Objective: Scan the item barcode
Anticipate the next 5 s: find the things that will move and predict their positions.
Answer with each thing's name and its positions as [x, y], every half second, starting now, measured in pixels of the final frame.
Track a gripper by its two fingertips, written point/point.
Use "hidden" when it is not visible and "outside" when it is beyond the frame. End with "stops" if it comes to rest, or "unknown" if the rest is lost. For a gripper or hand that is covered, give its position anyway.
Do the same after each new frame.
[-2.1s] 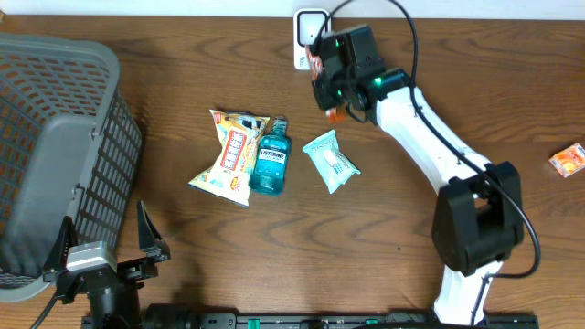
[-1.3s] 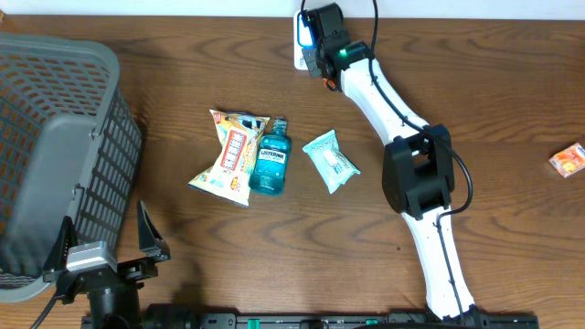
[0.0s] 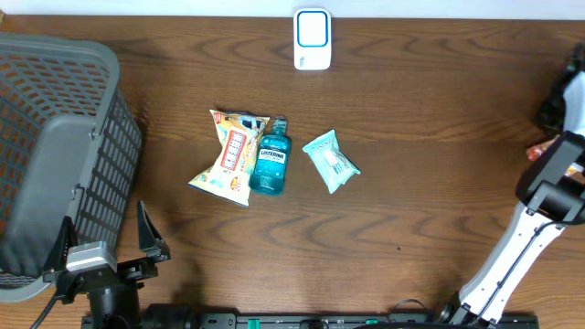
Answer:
light teal wipes packet: [331, 161] [331, 161] [331, 161] [331, 161] [331, 155] [325, 159] [307, 178] [281, 199] [272, 207] [287, 177] [308, 105]
robot's left gripper: [71, 216]/[138, 202] [71, 216]/[138, 202] [70, 216]/[138, 202] [71, 216]/[139, 202] [71, 216]/[139, 202] [71, 216]/[139, 202] [71, 217]/[139, 202] [99, 237]/[159, 227] [109, 253]/[166, 245] stops
robot's right gripper: [563, 130]/[575, 134] [548, 99]/outside [407, 40]/[459, 44] [315, 148]/[355, 133] [321, 169]/[343, 156] [350, 163]/[350, 163] [307, 183]/[307, 183] [278, 207]/[278, 207] [271, 213]/[271, 213] [289, 200]/[289, 200] [323, 113]/[323, 113]

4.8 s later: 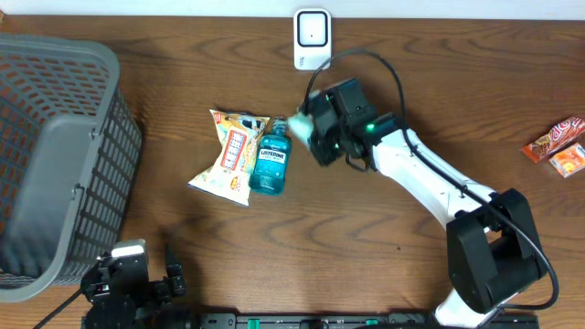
red snack bar: [554, 139] [554, 139] [554, 139] [554, 139] [554, 139] [577, 155] hidden [576, 154] stops
light teal wipes packet: [305, 130] [313, 68] [311, 44] [403, 78] [495, 112] [550, 144] stops
small orange packet: [568, 160] [568, 160] [568, 160] hidden hidden [583, 173] hidden [583, 172] stops
robot's right gripper: [314, 139]/[314, 139] [322, 75]/[323, 75] [322, 44]/[322, 44] [353, 70]/[353, 70] [501, 96]/[501, 96] [531, 135]/[575, 150] [507, 50]/[554, 69] [377, 48]/[422, 54] [289, 124]/[329, 117] [254, 158]/[294, 150] [253, 174]/[293, 164]

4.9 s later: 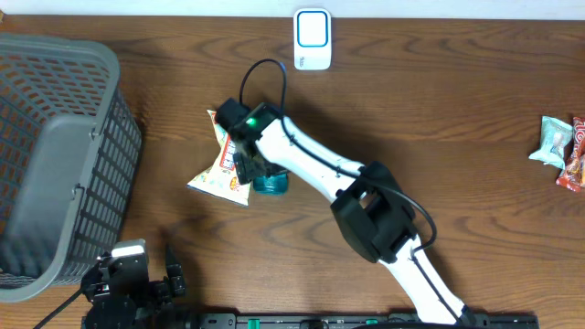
blue Listerine mouthwash bottle: [271, 158] [274, 157] [278, 157] [279, 160] [276, 166] [274, 169] [274, 169] [274, 166] [275, 159] [276, 153] [262, 122]
robot's right gripper: [253, 175]/[293, 165] [264, 169]/[283, 164] [277, 163]/[287, 160] [282, 166]/[289, 163] [279, 169]/[292, 162] [263, 170]/[277, 160] [255, 157]/[287, 136] [251, 140]/[273, 126] [257, 143]/[266, 137] [248, 114]/[255, 110] [244, 91]/[251, 86]

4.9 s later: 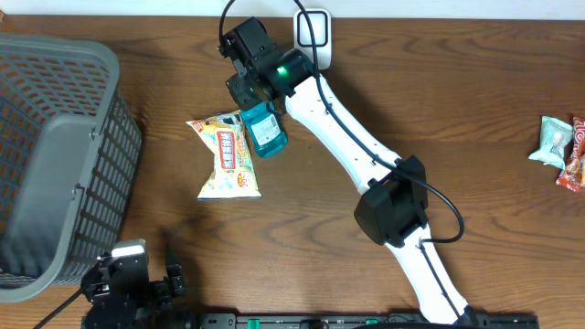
blue Listerine mouthwash bottle: [261, 123] [264, 117] [265, 111] [261, 101] [260, 99] [260, 99] [260, 99] [260, 99] [262, 102] [266, 109] [271, 116]
robot's right gripper: [241, 88]/[249, 84] [250, 87]/[258, 82] [248, 77]/[256, 72] [243, 76]/[262, 66] [235, 85]/[272, 59] [264, 100]/[281, 59] [263, 103]/[274, 65] [247, 107]/[256, 69] [242, 104]/[251, 75] [248, 91]/[252, 82] [257, 101]/[263, 93]

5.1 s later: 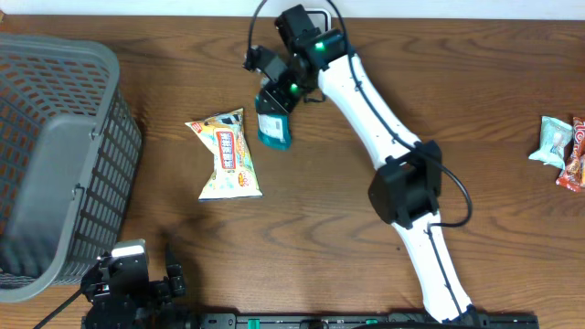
red snack bar: [576, 154] [576, 154] [576, 154] [576, 154] [576, 154] [576, 154] [576, 154] [576, 154] [576, 154] [576, 154] [581, 180]
light teal wipes packet: [552, 142] [552, 142] [552, 142] [552, 142] [552, 142] [552, 142] [552, 142] [552, 142] [552, 142] [552, 142] [560, 158]
blue Listerine mouthwash bottle: [272, 117] [301, 137] [322, 185] [348, 222] [343, 189] [343, 119] hidden hidden hidden [443, 81] [511, 125]
robot's right gripper: [262, 109]/[268, 102] [290, 124]/[295, 121] [304, 170]/[308, 168] [347, 219]/[348, 213] [336, 187]/[338, 180] [332, 104]/[342, 97] [339, 53]/[350, 47] [305, 17]/[312, 10] [307, 20]/[312, 12] [434, 70]/[443, 63] [528, 104]/[541, 102]

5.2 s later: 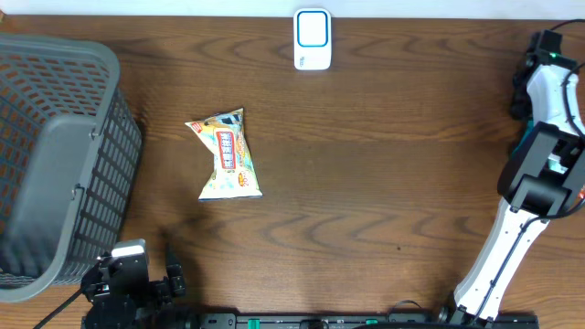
yellow snack bag: [226, 155] [226, 155] [226, 155] [226, 155] [252, 158] [275, 164] [271, 177] [271, 177] [274, 174] [275, 176] [279, 200]
robot's right gripper: [537, 114]/[570, 116] [505, 17]/[556, 33] [267, 90]/[306, 83] [204, 165]/[240, 142] [247, 161]/[247, 161] [291, 153]/[291, 153] [297, 162]/[304, 157] [260, 193]/[283, 161] [273, 196]/[295, 170] [289, 175]/[289, 175] [294, 171]/[294, 171]

